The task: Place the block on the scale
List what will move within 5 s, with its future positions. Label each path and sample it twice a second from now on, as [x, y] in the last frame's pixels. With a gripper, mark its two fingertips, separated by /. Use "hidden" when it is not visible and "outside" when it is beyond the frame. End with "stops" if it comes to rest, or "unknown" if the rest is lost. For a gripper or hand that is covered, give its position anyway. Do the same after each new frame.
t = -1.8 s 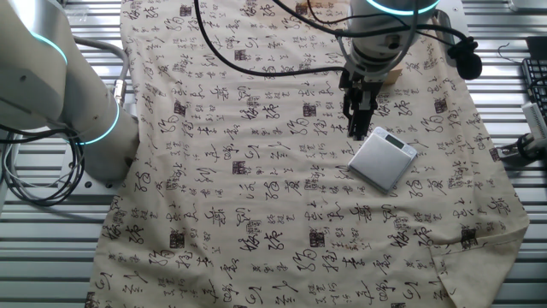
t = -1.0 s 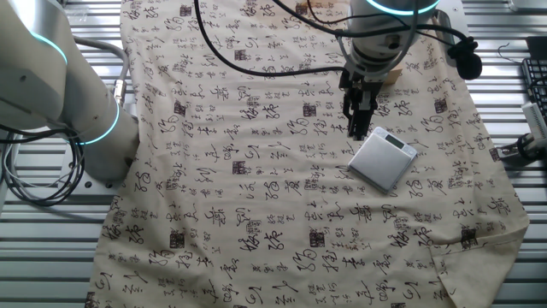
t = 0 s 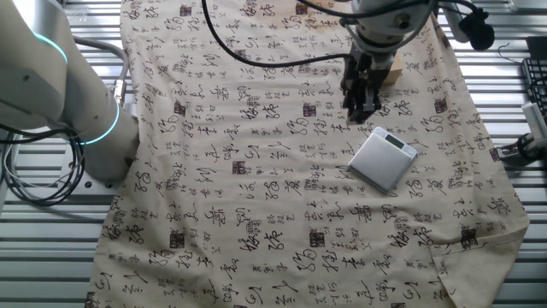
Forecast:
gripper: [348, 106]/[352, 123] [349, 114]/[350, 115] [349, 115]/[349, 115] [349, 115]/[349, 115] [350, 115]/[350, 115] [359, 109]/[359, 109] [363, 95]/[363, 95] [369, 86]/[369, 86] [379, 78]/[379, 78] stops

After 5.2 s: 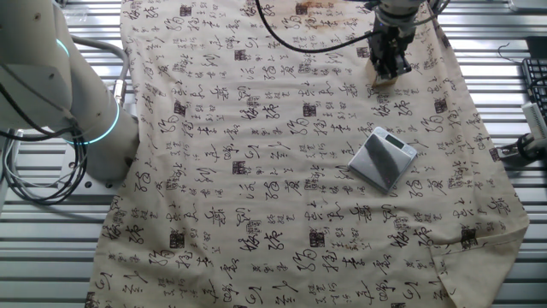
gripper: [380, 80]/[380, 80] [380, 80]/[380, 80] [380, 80]/[380, 80] [380, 80]/[380, 80] [379, 80]/[379, 80] [380, 80]/[380, 80] [379, 80]/[379, 80] [379, 79]/[379, 79] [387, 79]/[387, 79] [395, 78]/[395, 78] [399, 78]/[399, 78]

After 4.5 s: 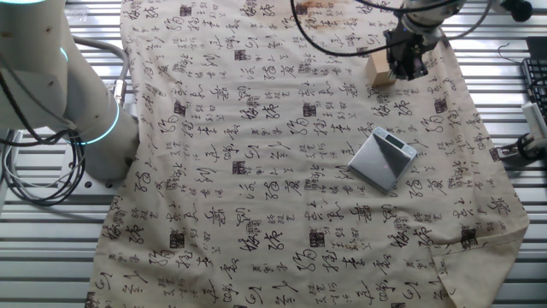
gripper: [395, 78]/[395, 78] [399, 78]/[399, 78] [407, 76]/[407, 76] [406, 76]/[406, 76] [407, 75]/[407, 75] [407, 75]/[407, 75] [406, 76]/[406, 76] [407, 75]/[407, 75] [406, 75]/[406, 75] [406, 73]/[406, 73] [398, 65]/[398, 65]

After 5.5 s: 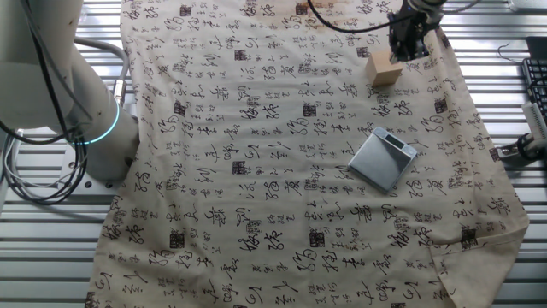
gripper: [394, 62]/[394, 62] [394, 60]/[395, 62] [390, 55]/[396, 66] [387, 48]/[396, 71] [388, 38]/[400, 73] [387, 39]/[400, 74] [384, 41]/[395, 75] [383, 41]/[395, 75] [384, 47]/[393, 74] [382, 46]/[393, 78] [382, 47]/[393, 80]

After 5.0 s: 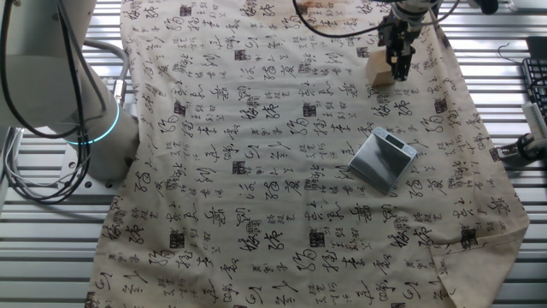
gripper: [381, 48]/[393, 81] [381, 49]/[392, 82] [381, 50]/[392, 83] [381, 55]/[390, 81] [382, 58]/[388, 79] [383, 59]/[388, 78] [383, 55]/[389, 74] [384, 51]/[390, 70] [382, 53]/[389, 73] [379, 61]/[388, 80] [379, 64]/[389, 83]

